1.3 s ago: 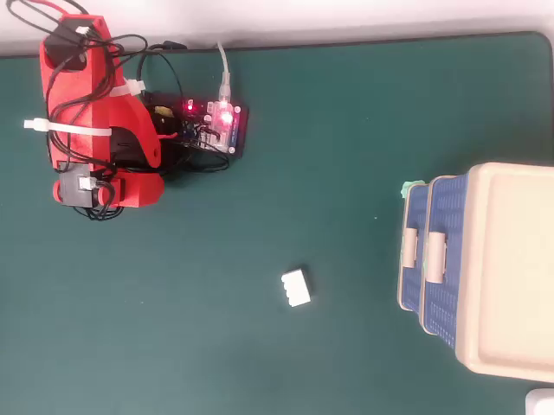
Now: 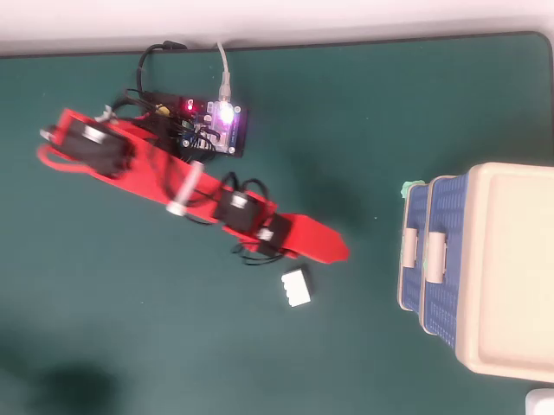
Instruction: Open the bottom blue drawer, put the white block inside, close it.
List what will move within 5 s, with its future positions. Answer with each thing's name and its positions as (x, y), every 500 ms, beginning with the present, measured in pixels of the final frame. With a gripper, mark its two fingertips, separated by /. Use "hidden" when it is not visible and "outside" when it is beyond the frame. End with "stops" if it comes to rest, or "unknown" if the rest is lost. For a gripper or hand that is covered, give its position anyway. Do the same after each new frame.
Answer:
blue bottom drawer: (466, 254) (466, 254) (466, 254) (458, 254) (386, 244) stops
white block: (296, 288) (296, 288) (296, 288) (296, 288) (296, 288) (296, 288) (296, 288) (296, 288) hidden hidden (242, 314)
gripper: (324, 253)/(346, 254) (395, 250)/(407, 244) (417, 251)/(428, 246) (423, 244)/(427, 244) (335, 228)/(338, 228) (280, 237)/(303, 235) (293, 300)/(320, 291) (288, 295)/(313, 286) (290, 300)/(315, 292) (301, 300)/(318, 294) (264, 314)/(280, 311)

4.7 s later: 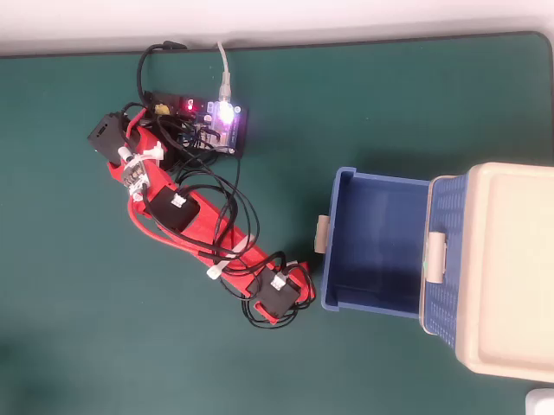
blue bottom drawer: (385, 244) (385, 244) (385, 244) (385, 244) (385, 244) (385, 244) (411, 248) (452, 253) (457, 254) (463, 254) (466, 254)
white block: hidden (260, 300) (345, 232) (367, 239) (383, 240) (383, 240) (383, 240) hidden hidden hidden hidden
gripper: (297, 292)/(310, 288) (258, 335)/(276, 333) (356, 237)/(373, 235) (380, 242)/(398, 239) (349, 239)/(381, 235) (274, 249)/(306, 249) (325, 252)/(354, 250) (403, 249)/(431, 242) (313, 301)/(345, 305) (43, 298)/(76, 298) (113, 192)/(140, 192)

